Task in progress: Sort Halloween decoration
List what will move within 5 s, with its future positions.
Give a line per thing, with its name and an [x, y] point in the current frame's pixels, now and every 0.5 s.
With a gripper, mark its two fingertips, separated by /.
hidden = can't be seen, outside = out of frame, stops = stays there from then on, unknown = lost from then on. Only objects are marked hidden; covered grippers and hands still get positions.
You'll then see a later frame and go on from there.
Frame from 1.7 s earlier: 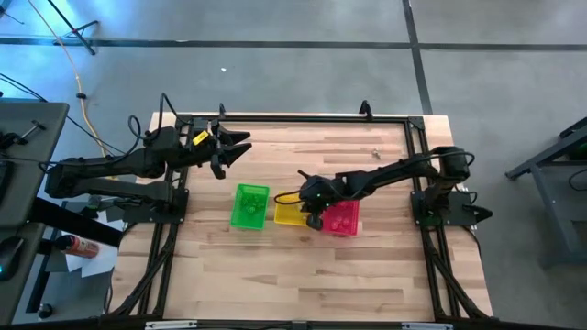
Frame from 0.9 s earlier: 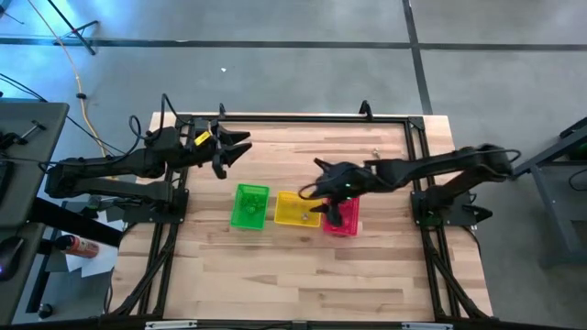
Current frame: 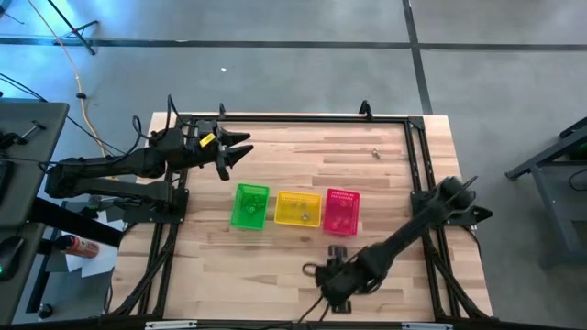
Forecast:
robot's right gripper: [327, 289]/[326, 275] [325, 300]/[325, 287] [325, 297]/[325, 287] [322, 294]/[322, 286] [321, 292]/[321, 286] [321, 289]/[321, 288] [334, 266]/[334, 264] [360, 229]/[360, 227] [336, 208]/[336, 207] [303, 203]/[303, 202] [301, 209]/[301, 208]

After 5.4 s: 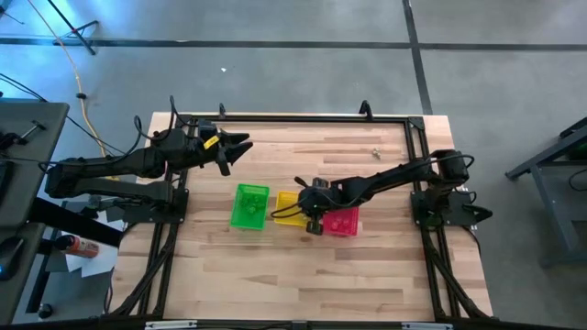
robot's left gripper: [249, 136]/[253, 143] [249, 136]/[253, 143] [251, 139]/[254, 149] [256, 145]/[259, 155] [210, 149]/[219, 155] [209, 155]/[219, 159] [210, 156]/[219, 159] [212, 159]/[218, 161] [215, 160]/[217, 161] [218, 153]/[219, 153] [247, 117]/[247, 118]
robot's right gripper: [303, 210]/[304, 209] [301, 212]/[302, 203] [311, 166]/[314, 156] [317, 162]/[319, 152] [318, 156]/[322, 146] [319, 158]/[322, 149] stops

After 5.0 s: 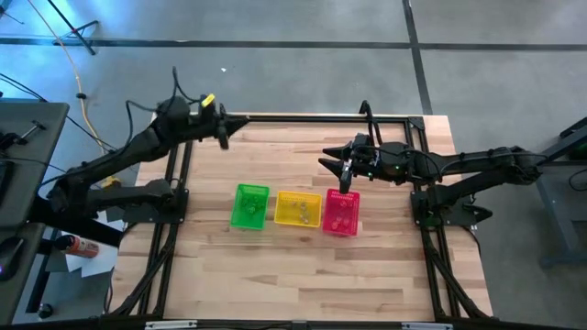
small silver ornament: [249, 119] [268, 170] [280, 177] [290, 188] [296, 204] [298, 213] stops
robot's left gripper: [248, 119]/[249, 119] [268, 169]/[267, 170] [274, 172]/[273, 173] [292, 192]/[292, 193] [291, 204]/[291, 208] [292, 168]/[292, 180] [269, 148]/[269, 160] stops
robot's right gripper: [319, 159]/[323, 151] [314, 166]/[317, 157] [314, 166]/[317, 156] [317, 163]/[320, 153] [318, 161]/[321, 152] [321, 153]/[325, 143] [322, 152]/[325, 142] [339, 138]/[345, 132] [379, 152]/[387, 149] [374, 158]/[382, 155] [373, 159]/[380, 156]

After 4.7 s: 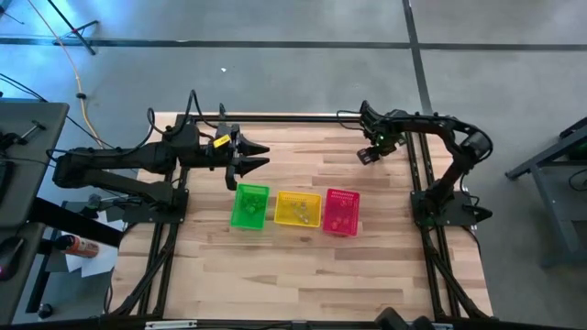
robot's right gripper: [374, 160]/[381, 156] [375, 158]/[378, 156] [376, 153]/[376, 153] [346, 142]/[346, 142] [321, 154]/[321, 153] stops

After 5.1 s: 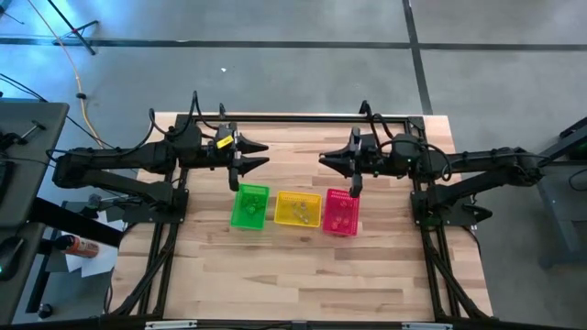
small silver ornament: [320, 157] [301, 187] hidden hidden hidden hidden [293, 208] stops
robot's right gripper: [320, 158]/[320, 157] [301, 188]/[301, 188] [295, 204]/[296, 203] [297, 207]/[297, 206] [297, 208]/[298, 205] [294, 209]/[297, 201] [304, 178]/[307, 169] [329, 170]/[331, 161] [327, 171]/[329, 162] [327, 169]/[329, 161] [328, 165]/[330, 157]

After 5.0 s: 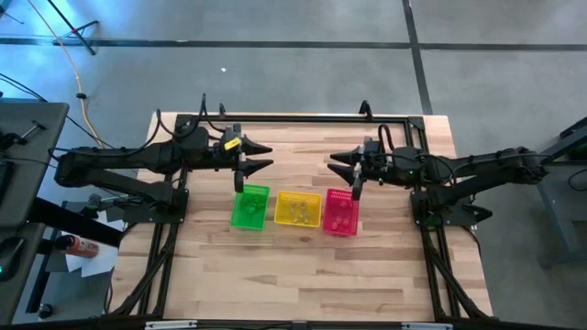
robot's left gripper: [272, 151]/[273, 161] [281, 157]/[283, 166] [284, 144]/[286, 153] [277, 139]/[279, 147] [260, 136]/[262, 146] [259, 135]/[261, 145] [259, 135]/[261, 145] [259, 135]/[261, 145] [259, 137]/[261, 146] [258, 132]/[260, 141] [258, 132]/[260, 141]
robot's right gripper: [328, 165]/[330, 157] [345, 151]/[351, 150] [372, 137]/[379, 138] [376, 144]/[383, 145] [374, 146]/[381, 149] [374, 148]/[381, 151] [374, 149]/[380, 152] [375, 150]/[379, 151] [379, 144]/[382, 145] [379, 124]/[382, 125] [372, 99]/[375, 100]

